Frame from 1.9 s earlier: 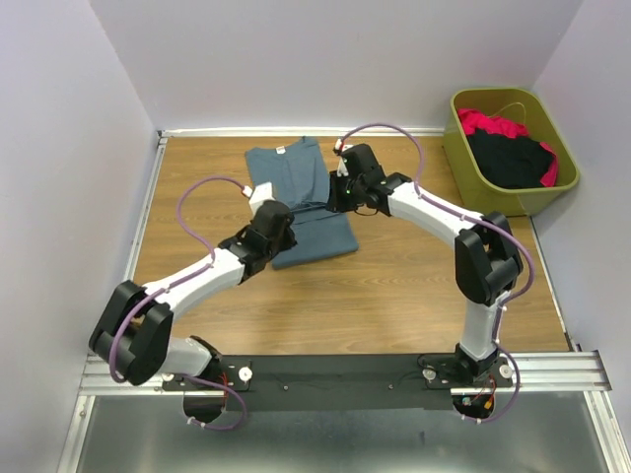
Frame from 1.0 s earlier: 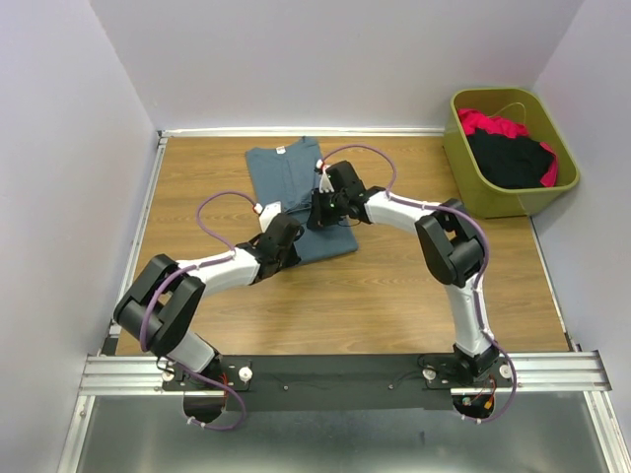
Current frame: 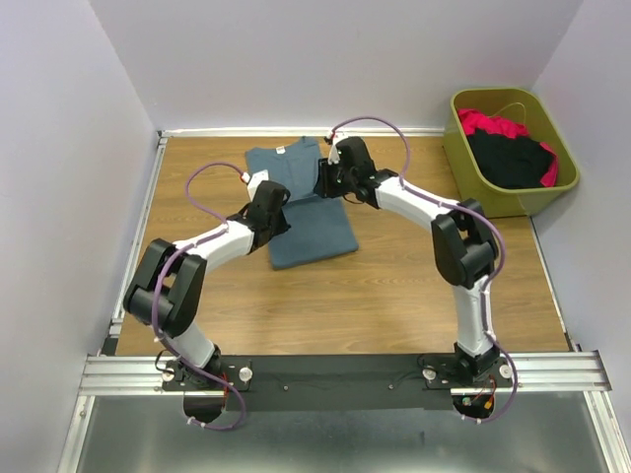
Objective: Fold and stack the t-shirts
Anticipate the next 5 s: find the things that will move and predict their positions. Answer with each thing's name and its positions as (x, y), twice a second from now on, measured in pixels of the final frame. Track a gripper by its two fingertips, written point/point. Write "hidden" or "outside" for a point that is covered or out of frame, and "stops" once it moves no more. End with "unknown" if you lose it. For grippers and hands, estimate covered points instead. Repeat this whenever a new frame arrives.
robot's left gripper: (278, 224)/(283, 222) (262, 197)/(267, 195) (277, 221)/(282, 219) (281, 260)/(285, 258) (266, 244)/(271, 241) (217, 227)/(239, 215) (188, 240)/(217, 227) (187, 238)/(217, 226) (187, 237)/(218, 226) (188, 237)/(219, 226) (219, 235)/(249, 226)
robot's right gripper: (314, 190)/(322, 188) (330, 197)/(338, 196) (335, 221)/(341, 221) (350, 242)/(354, 243) (338, 219)/(343, 221) (306, 256)/(311, 258) (293, 250)/(298, 252) (269, 270)/(273, 272) (284, 247)/(288, 248) (337, 246)/(342, 250) (346, 234)/(354, 236)

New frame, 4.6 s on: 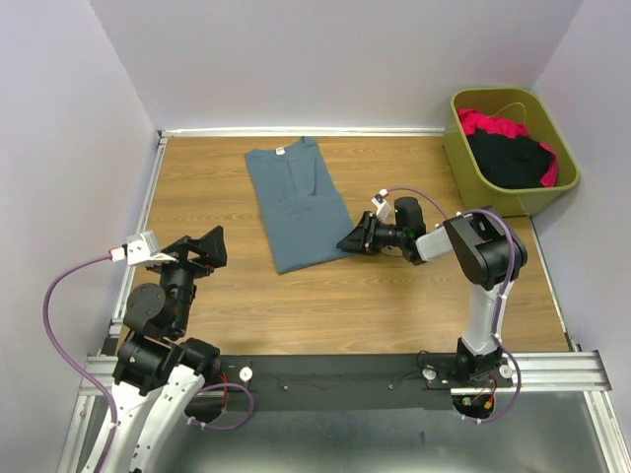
blue-grey t-shirt: (302, 206) (303, 207) (303, 207) (303, 207) (303, 207) (303, 207) (303, 207) (304, 208) (307, 214) (317, 240) (328, 265)
robot's left gripper: (189, 236)/(219, 225) (230, 240)/(259, 230) (258, 261)/(285, 250) (260, 267)/(287, 255) (260, 268)/(287, 256) (262, 278)/(287, 268) (272, 274)/(290, 267) (273, 275)/(290, 269) (273, 274)/(289, 269) (285, 269)/(285, 269) (304, 321)/(304, 321)
robot's right gripper: (338, 246)/(343, 249) (351, 227)/(362, 229) (360, 241)/(372, 241) (355, 248)/(366, 247) (355, 250)/(360, 250) (357, 250)/(357, 250) (357, 251)/(357, 251) (357, 252)/(357, 252) (357, 253)/(357, 253) (358, 254)/(358, 254) (385, 302)/(385, 302)

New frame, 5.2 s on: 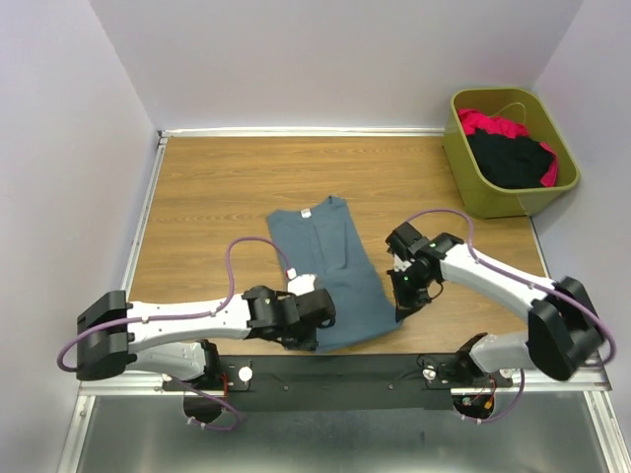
blue-grey t-shirt: (332, 276) (324, 265) (323, 260) (319, 252) (315, 244) (317, 239) (318, 237) (318, 236) (320, 235) stops
robot's left gripper: (313, 347)/(313, 347) (308, 311)/(308, 311) (291, 282)/(291, 282) (277, 248)/(277, 248) (272, 228)/(272, 228) (277, 226)/(277, 226) (268, 219)/(289, 214) (276, 218)/(289, 217) (294, 208)/(301, 206) (285, 200)/(300, 197) (286, 256)/(293, 254)
robot's right gripper: (399, 318)/(399, 318) (389, 274)/(389, 274) (371, 241)/(371, 241) (354, 221)/(354, 221) (350, 213)/(350, 213) (355, 216)/(355, 216) (356, 214)/(368, 215) (337, 208)/(348, 207) (341, 201)/(348, 204) (349, 192)/(355, 197) (345, 247)/(348, 250)

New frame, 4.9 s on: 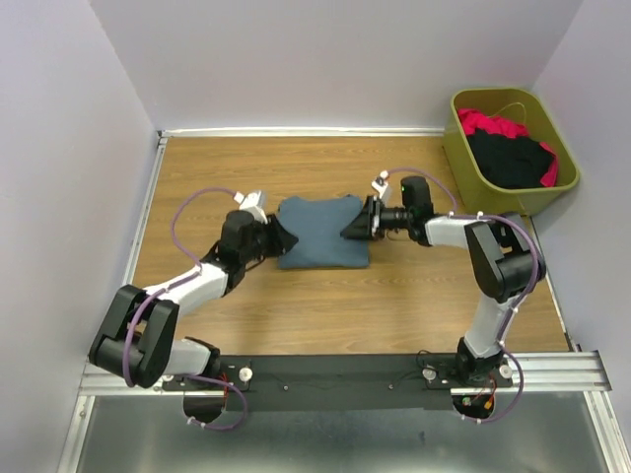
robot's left gripper: (289, 240)/(298, 238) (277, 261)/(285, 258) (253, 239)/(270, 233) (253, 234)/(271, 229) (282, 201)/(294, 198) (286, 208)/(294, 205) (272, 197)/(289, 191) (269, 252)/(292, 247) (271, 270)/(295, 259) (285, 266)/(301, 254) (294, 261)/(294, 260)
robot's right gripper: (342, 233)/(345, 237) (353, 252)/(357, 256) (300, 245)/(304, 248) (304, 249)/(309, 254) (331, 184)/(336, 188) (347, 197)/(352, 202) (356, 195)/(364, 201) (363, 244)/(376, 248) (363, 246)/(378, 250) (365, 243)/(382, 247) (366, 242)/(383, 245)

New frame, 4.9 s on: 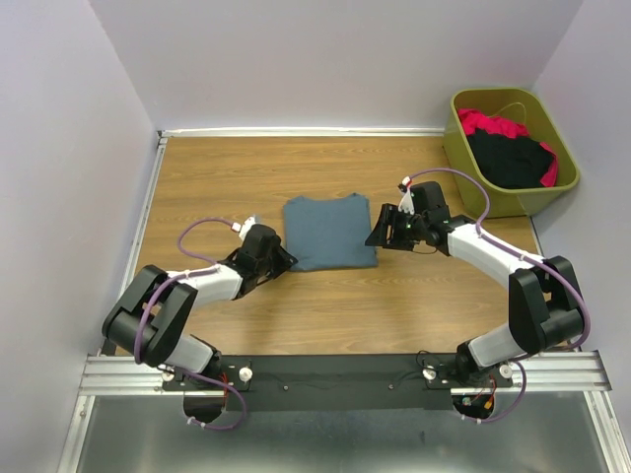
blue-grey t-shirt: (329, 233) (321, 218) (281, 187) (226, 169) (208, 164) (208, 164) (208, 164) (208, 163) (205, 159) (201, 155) (198, 154)
robot's left gripper: (292, 262)/(296, 259) (276, 231)/(276, 231) (232, 180)/(232, 180) (174, 174)/(174, 174) (156, 185)/(172, 167) (200, 198)/(207, 177) (211, 198)/(214, 178) (211, 191)/(213, 180) (210, 182)/(210, 182) (191, 170)/(191, 170) (191, 183)/(192, 171)
robot's right gripper: (366, 242)/(383, 245) (369, 240)/(387, 242) (377, 235)/(396, 236) (378, 223)/(398, 223) (380, 224)/(400, 224) (378, 222)/(398, 221) (379, 217)/(406, 216) (381, 210)/(410, 209) (385, 205)/(416, 204) stops

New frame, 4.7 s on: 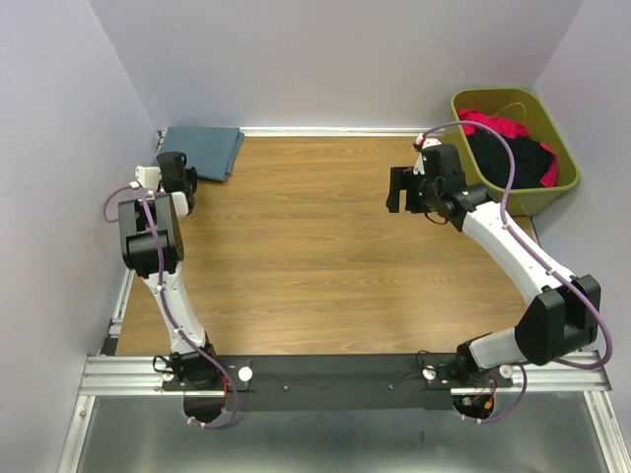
blue-grey t-shirt: (200, 154) (197, 155) (194, 156) (194, 156) (192, 155) stops
robot's left gripper: (189, 172)/(189, 172) (192, 182)/(195, 162) (223, 134)/(248, 122) (236, 147)/(260, 139) (236, 161)/(259, 151) (222, 161)/(244, 147) (223, 155)/(242, 139) (221, 145)/(239, 127) (232, 133)/(260, 122) (149, 203)/(184, 184) (140, 237)/(172, 216)
robot's right gripper: (387, 203)/(419, 201) (389, 204)/(420, 202) (390, 203)/(421, 202) (392, 200)/(425, 201) (394, 199)/(428, 201) (394, 198)/(428, 201) (396, 197)/(431, 200) (401, 198)/(435, 203) (424, 195)/(461, 202) (457, 216)/(495, 228) (469, 223)/(506, 236)

